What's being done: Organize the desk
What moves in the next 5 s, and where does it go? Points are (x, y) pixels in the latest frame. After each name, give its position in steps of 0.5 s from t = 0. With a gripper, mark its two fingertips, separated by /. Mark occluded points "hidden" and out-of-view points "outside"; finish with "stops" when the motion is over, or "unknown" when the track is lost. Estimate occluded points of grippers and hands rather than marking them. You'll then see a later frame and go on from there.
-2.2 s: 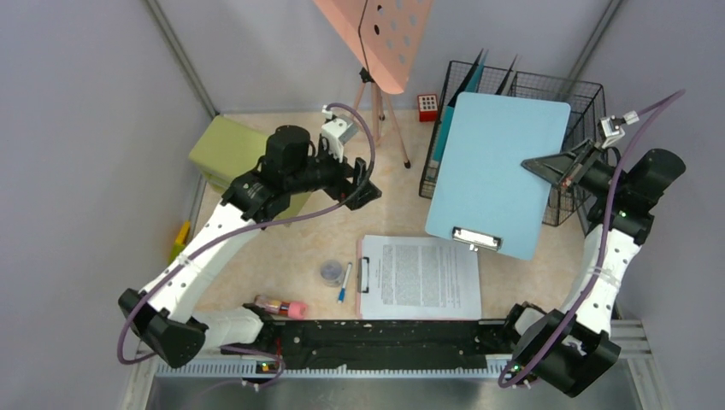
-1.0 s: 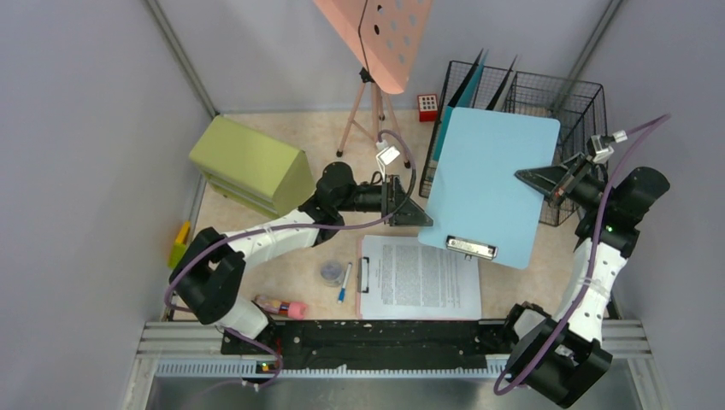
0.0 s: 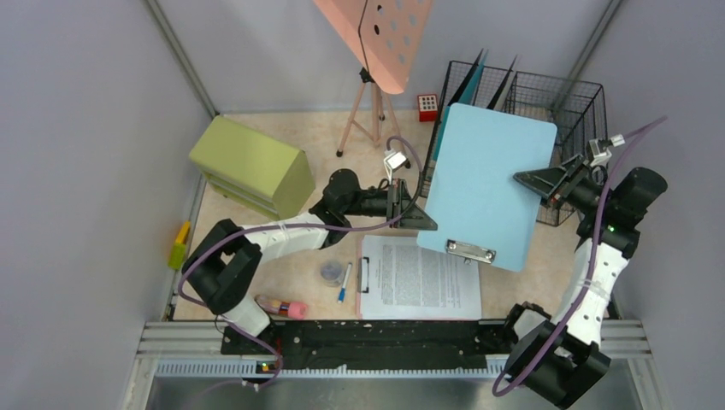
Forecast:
light blue clipboard: (487, 185) (480, 191) (476, 205) (490, 247) (496, 264) (500, 257) (501, 250) (506, 242) (511, 234) (514, 228) (518, 222)
robot's left gripper: (437, 226)/(437, 226) (428, 223)/(428, 223) (433, 243)/(433, 243) (438, 264)/(438, 264) (442, 267)/(442, 267) (450, 257)/(450, 257) (451, 250)/(451, 250) (456, 245)/(456, 245) (459, 237)/(459, 237) (464, 231)/(464, 231) (467, 225)/(467, 225)
robot's right gripper: (516, 173)/(516, 178) (529, 157)/(537, 170) (559, 127)/(577, 139) (560, 128)/(579, 142) (558, 134)/(576, 148) (558, 134)/(576, 149) (554, 139)/(571, 153) (553, 140)/(569, 155) (550, 143)/(567, 157) (555, 144)/(575, 160) (582, 148)/(611, 164)

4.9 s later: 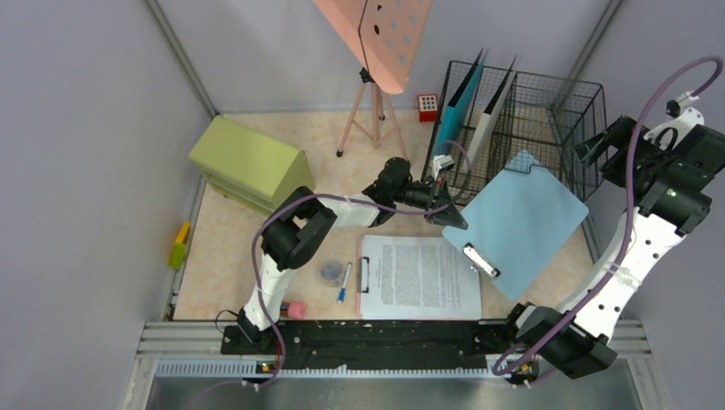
light blue clipboard: (517, 223) (518, 221) (518, 221) (511, 228) (504, 235) (497, 240) (491, 242) (484, 247) (489, 240) (490, 237) (491, 233)
robot's left gripper: (467, 225)/(467, 225) (469, 222)/(469, 222) (470, 222)/(470, 222) (469, 223)/(469, 223) (453, 236)/(453, 236) (445, 228)/(445, 228) (440, 233)/(440, 233) (436, 234)/(436, 234) (434, 225)/(434, 225) (438, 223)/(438, 223) (440, 221)/(440, 221)
robot's right gripper: (577, 146)/(606, 162) (596, 149)/(624, 163) (591, 160)/(618, 173) (596, 169)/(600, 171) (591, 182)/(595, 183) (589, 190)/(593, 192) (586, 193)/(589, 195) (586, 192)/(589, 194) (584, 190)/(587, 192) (579, 188)/(585, 192) (572, 201)/(588, 216)

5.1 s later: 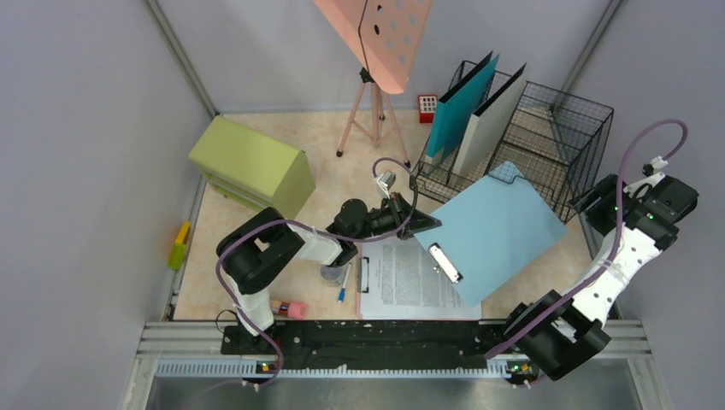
light blue clipboard: (492, 232) (490, 232) (491, 232) (491, 231) (491, 230) (491, 231) (491, 233) (489, 239) (479, 247) (471, 210) (469, 162)
robot's left gripper: (440, 222)/(440, 222) (440, 222)/(440, 222) (442, 220)/(442, 220) (443, 219)/(443, 219) (443, 218)/(443, 218) (442, 222)/(442, 222) (441, 225)/(441, 225) (441, 222)/(441, 222) (432, 238)/(432, 238) (415, 207)/(415, 207) (414, 154)/(414, 154)
robot's right gripper: (572, 203)/(588, 218) (572, 208)/(584, 221) (573, 219)/(585, 228) (548, 228)/(561, 235) (547, 224)/(556, 230) (554, 224)/(555, 224) (555, 223)/(555, 224) (554, 221)/(562, 227) (560, 218)/(571, 225) (561, 208)/(574, 218) (554, 184)/(565, 195)

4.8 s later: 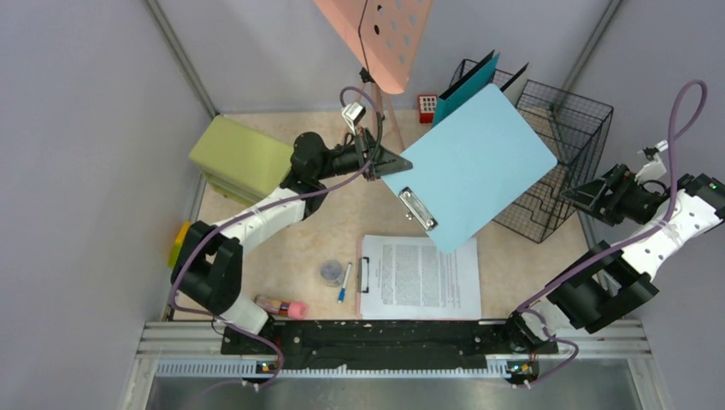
light blue clipboard: (470, 167) (467, 153) (476, 151) (486, 160) (489, 164) (489, 169) (485, 176) (476, 187) (467, 214) (471, 243) (476, 258)
robot's left gripper: (412, 165)/(412, 165) (415, 150)/(415, 150) (423, 150)/(423, 150) (429, 160)/(429, 160) (433, 177)/(435, 175) (436, 184)/(439, 179) (439, 192)/(440, 191) (433, 207)/(433, 207) (423, 229)/(423, 229) (430, 254)/(430, 254) (437, 263)/(437, 263)
robot's right gripper: (561, 193)/(573, 203) (527, 171)/(534, 181) (510, 163)/(514, 173) (512, 163)/(512, 163) (515, 167)/(515, 167) (515, 170)/(515, 171) (512, 177)/(512, 177) (516, 174)/(518, 184) (554, 159)/(563, 174) (577, 151)/(588, 168) (580, 156)/(594, 172)

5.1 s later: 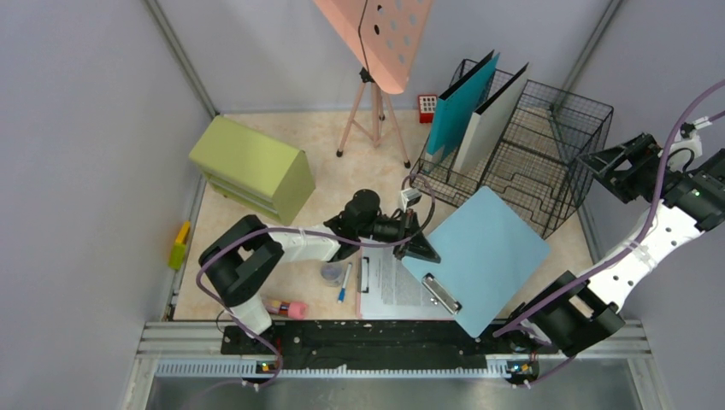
light blue clipboard: (477, 261) (482, 253) (488, 245) (493, 240) stops
robot's left gripper: (440, 261)/(440, 261) (448, 254)/(448, 254) (451, 249)/(451, 249) (453, 249)/(453, 249) (458, 249)/(458, 249) stops
robot's right gripper: (581, 157)/(595, 173) (579, 163)/(592, 179) (578, 163)/(591, 179) (576, 166)/(588, 182) (576, 167)/(588, 182) (572, 171)/(583, 186) (571, 171)/(582, 186) (569, 173)/(580, 187) (567, 174)/(579, 189) (558, 185)/(569, 201) (562, 201)/(573, 218)

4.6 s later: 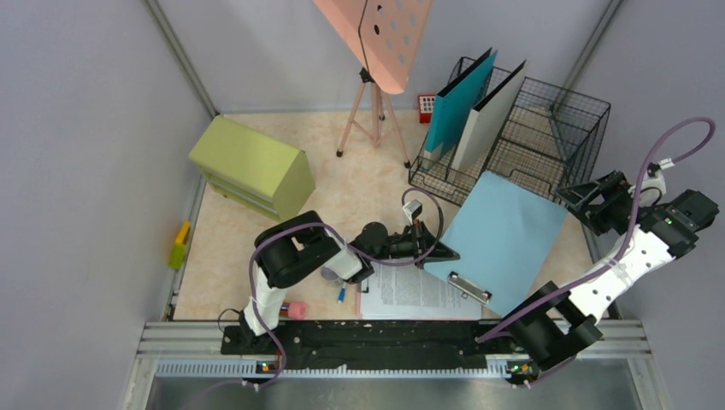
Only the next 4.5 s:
light blue clipboard: (496, 243) (495, 245) (495, 245) (496, 245) (495, 243) (497, 239) (501, 233) (507, 220) (520, 204) (518, 201)
robot's left gripper: (459, 254)/(459, 254) (458, 254)/(458, 254) (457, 255)/(457, 255) (457, 255)/(457, 255) (458, 255)/(458, 255) (460, 250)/(460, 250) (464, 243)/(464, 243) (472, 234)/(472, 234) (485, 215)/(485, 215) (479, 215)/(480, 213)
robot's right gripper: (557, 190)/(569, 206) (568, 199)/(580, 215) (564, 217)/(573, 224) (544, 227)/(552, 232) (544, 224)/(545, 224) (547, 218)/(550, 221) (550, 210)/(557, 217) (548, 206)/(557, 215) (546, 208)/(557, 216) (549, 215)/(550, 215)

